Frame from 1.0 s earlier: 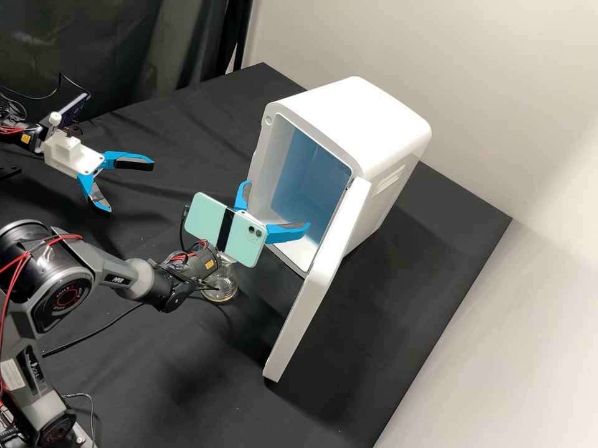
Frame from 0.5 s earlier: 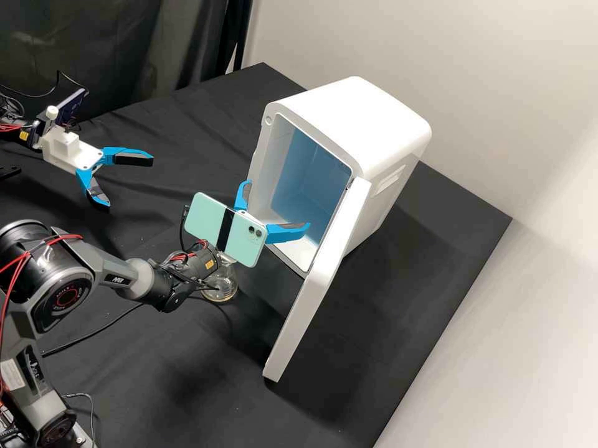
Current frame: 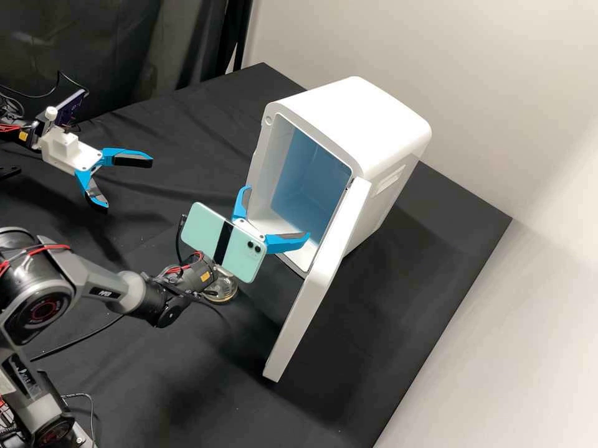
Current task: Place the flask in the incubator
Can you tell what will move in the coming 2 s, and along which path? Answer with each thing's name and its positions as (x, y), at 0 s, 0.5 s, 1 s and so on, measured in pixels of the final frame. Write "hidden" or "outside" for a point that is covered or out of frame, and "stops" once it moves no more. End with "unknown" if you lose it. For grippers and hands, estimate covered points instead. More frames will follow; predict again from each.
robot's right gripper: (278, 233) (258, 229) (244, 229) (229, 243) (225, 257)

